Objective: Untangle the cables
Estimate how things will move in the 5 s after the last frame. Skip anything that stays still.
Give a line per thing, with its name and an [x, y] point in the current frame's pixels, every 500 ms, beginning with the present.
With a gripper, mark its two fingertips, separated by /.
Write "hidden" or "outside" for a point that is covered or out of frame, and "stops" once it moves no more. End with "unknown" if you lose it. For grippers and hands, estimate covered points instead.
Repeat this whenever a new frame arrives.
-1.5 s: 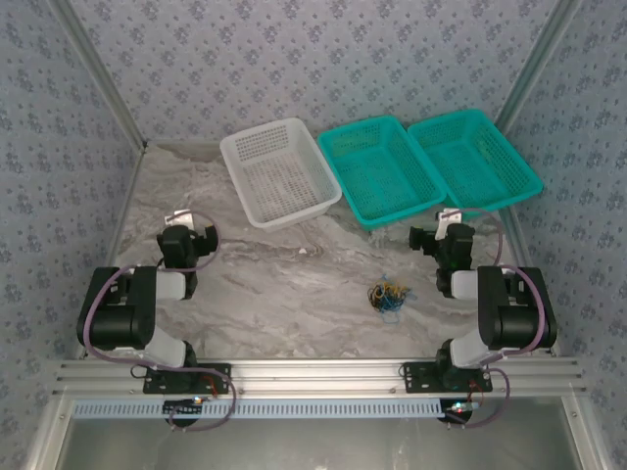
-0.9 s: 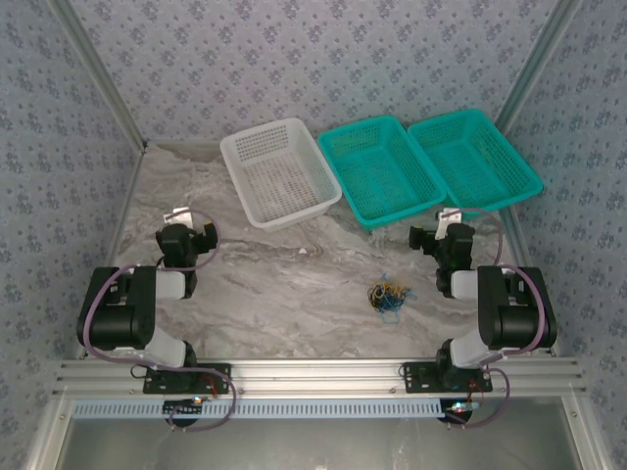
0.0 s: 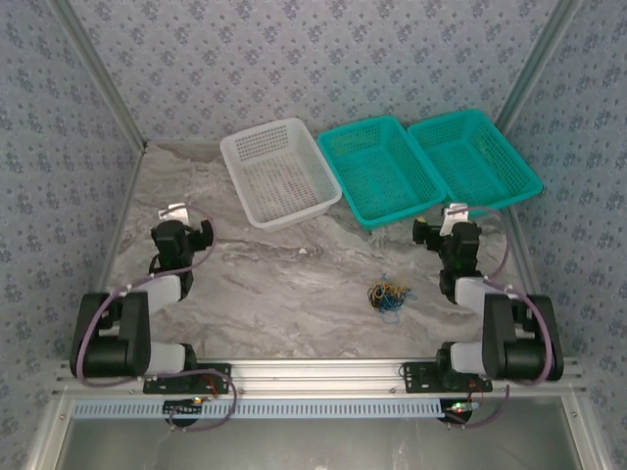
yellow cable: [388, 293] [388, 293] [388, 293] [388, 293] [382, 294] [348, 276] [341, 268] stops
blue cable: [390, 299] [390, 299] [390, 299] [390, 299] [387, 301] [352, 285] [344, 279] stops
black cable: [385, 298] [385, 298] [385, 298] [385, 298] [383, 298] [348, 283] [342, 278] stops
tangled cable bundle: [389, 298] [389, 298] [389, 298] [389, 298] [386, 298] [351, 283] [343, 278] stops
robot's left gripper: [169, 226]/[203, 220] [158, 223]/[188, 201] [217, 242]/[247, 224] [249, 244]/[281, 232] [261, 239]/[292, 229] [283, 251]/[313, 244] [313, 264]/[329, 262] [326, 277]/[334, 275] [336, 274]/[336, 274] [335, 268]/[335, 268] [331, 264]/[331, 264]
robot's right gripper: [422, 219]/[456, 221] [429, 218]/[461, 230] [391, 259]/[421, 271] [371, 280]/[404, 289] [377, 289]/[397, 293] [350, 271]/[351, 271] [345, 265]/[347, 265] [347, 263]/[348, 264] [347, 263]/[348, 264] [353, 265]/[355, 265] [350, 259]/[376, 263]

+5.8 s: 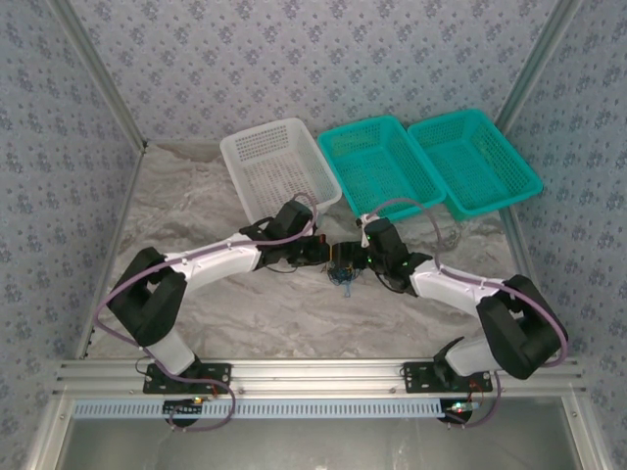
yellow cable: [338, 260] [336, 258] [334, 255] [333, 251] [326, 238] [312, 236] [277, 223] [265, 204] [254, 184] [265, 152] [279, 171]
blue cable: [344, 274] [346, 273] [348, 271] [355, 270] [364, 273] [366, 271] [367, 271] [365, 270] stops
black cable: [341, 272] [344, 271] [347, 269] [355, 269] [364, 272] [368, 272] [369, 272] [367, 271] stops
tangled cable bundle: [343, 272] [346, 271] [348, 270] [356, 269] [365, 272] [368, 272] [369, 272] [367, 271] stops
robot's left gripper: [328, 256]/[328, 256] [328, 255]/[328, 255] [327, 255]/[327, 255] [311, 236]/[311, 236] [289, 220]/[289, 220] [254, 202]/[254, 202] [216, 194]/[216, 194] [210, 192]/[210, 192] [208, 172]/[208, 172] [245, 116]/[245, 116] [261, 143]/[264, 141]
robot's right gripper: [336, 249]/[362, 247] [335, 257]/[360, 253] [340, 257]/[358, 255] [356, 257]/[371, 257] [366, 260]/[381, 260] [371, 260]/[387, 261] [372, 259]/[393, 261] [353, 242]/[386, 244] [365, 224]/[398, 233] [368, 228]/[401, 237] [366, 230]/[399, 239]

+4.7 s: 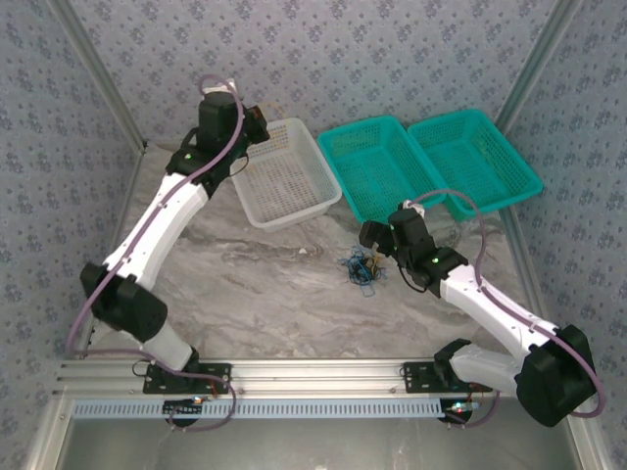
yellow cable: [276, 136] [280, 183] [279, 189] stops
black cable: [363, 270] [363, 270] [363, 270] [363, 270] [363, 270] [363, 270] [363, 270] [363, 270] [363, 270] [361, 271] [350, 264]
tangled cable bundle: [364, 270] [364, 270] [364, 270] [364, 270] [364, 270] [364, 270] [364, 270] [364, 270] [364, 270] [361, 272] [351, 265]
robot's left gripper: [257, 116]/[257, 116] [248, 157]/[277, 147] [256, 175]/[289, 166] [299, 198]/[332, 195] [324, 233]/[356, 233] [325, 250]/[357, 251] [304, 256]/[336, 251] [302, 255]/[334, 249] [302, 255]/[334, 249] [303, 255]/[334, 249] [311, 246]/[341, 243]
robot's right gripper: [369, 229]/[402, 239] [365, 231]/[398, 240] [364, 234]/[397, 242] [369, 237]/[401, 248] [378, 249]/[408, 260] [374, 255]/[397, 265] [358, 253]/[373, 254] [351, 252]/[362, 251] [352, 255]/[358, 254] [349, 254]/[350, 254] [347, 244]/[348, 244]

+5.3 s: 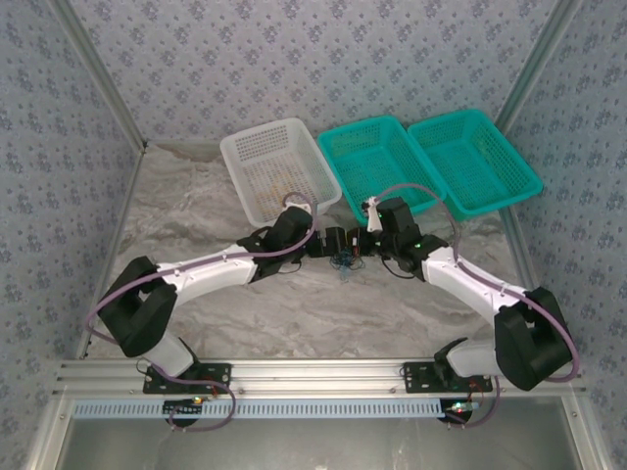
blue cable: [345, 259] [338, 261] [342, 268] [349, 268] [355, 261] [360, 250] [368, 245] [379, 241] [394, 235] [409, 220] [437, 210]
black cable: [343, 258] [334, 261] [336, 267] [344, 267] [345, 266] [339, 264] [337, 263] [334, 263] [329, 263] [320, 263] [309, 263]
tangled cable bundle: [344, 259] [335, 262] [337, 268] [344, 269] [346, 267] [340, 264] [337, 263] [335, 263] [330, 263] [321, 264] [309, 264]
robot's left gripper: [310, 240]/[341, 237] [283, 247]/[315, 239] [315, 247]/[348, 248] [331, 255]/[354, 258] [336, 259]/[349, 261] [334, 258]/[345, 258] [329, 260]/[341, 260] [325, 260]/[338, 260] [320, 259]/[333, 258] [314, 261]/[327, 259] [305, 261]/[316, 259]
robot's right gripper: [345, 239]/[346, 239] [328, 233]/[329, 233] [360, 255]/[360, 256] [364, 249]/[365, 249] [364, 232]/[364, 232] [373, 207]/[374, 207] [390, 200]/[390, 200] [420, 196]/[420, 196] [466, 178]/[467, 178] [504, 170]/[505, 170] [548, 164]/[549, 164]

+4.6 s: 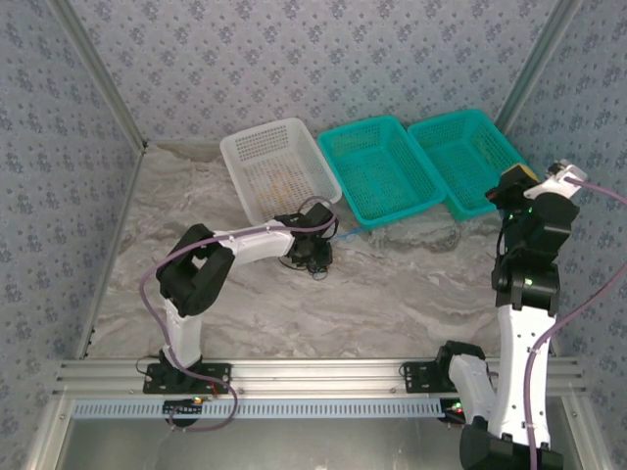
blue cable: [411, 216] [443, 209] [431, 194] [418, 180] [405, 168] [388, 173] [374, 183] [368, 186] stops
black cable: [317, 263] [307, 263] [315, 266] [323, 268] [330, 270] stops
tangled cable bundle: [318, 264] [307, 264] [315, 266] [324, 269] [331, 270] stops
robot's left gripper: [310, 261]/[324, 259] [300, 262]/[311, 259] [302, 262]/[317, 260] [320, 254]/[350, 256] [317, 255]/[347, 257] [315, 253]/[345, 254] [314, 254]/[344, 255] [319, 252]/[349, 253] [339, 254]/[369, 259] [336, 259]/[365, 267] [308, 259]/[341, 264]
robot's right gripper: [518, 167]/[519, 167] [566, 165]/[566, 166] [546, 154]/[547, 154] [475, 131]/[476, 131] [426, 106]/[427, 106] [403, 124]/[404, 124] [376, 135]/[407, 135] [388, 179]/[421, 184] [393, 230]/[425, 241] [377, 259]/[404, 274] [352, 255]/[373, 265]

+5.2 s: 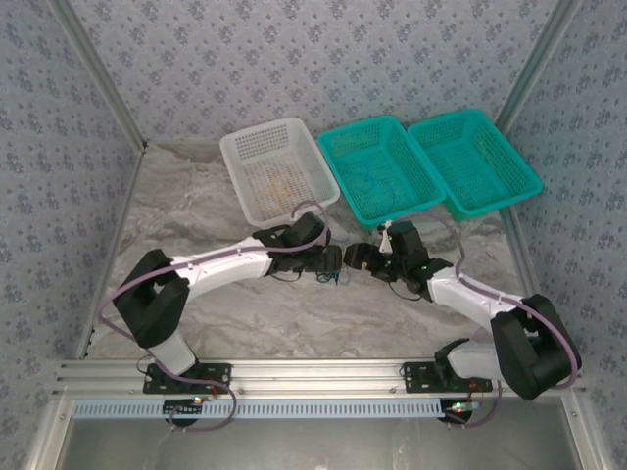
black cable: [329, 271] [329, 271] [329, 271] [330, 271] [334, 270] [340, 265] [349, 259] [359, 255] [370, 253] [366, 253] [359, 257]
robot's left gripper: [300, 260]/[333, 259] [301, 258]/[325, 252] [312, 258]/[330, 254] [321, 257]/[336, 254] [329, 263]/[335, 262] [331, 264]/[332, 264] [331, 264]/[331, 264] [327, 265]/[327, 265] [326, 264]/[326, 264] [330, 246]/[348, 246] [347, 240]/[363, 244]
robot's right gripper: [345, 256]/[365, 265] [342, 263]/[354, 268] [345, 260]/[349, 262] [345, 258]/[345, 259] [346, 254]/[347, 254] [357, 242]/[358, 242] [375, 239]/[375, 239] [396, 237]/[396, 238] [420, 232]/[421, 232] [393, 226]/[394, 226] [378, 230]/[378, 230]

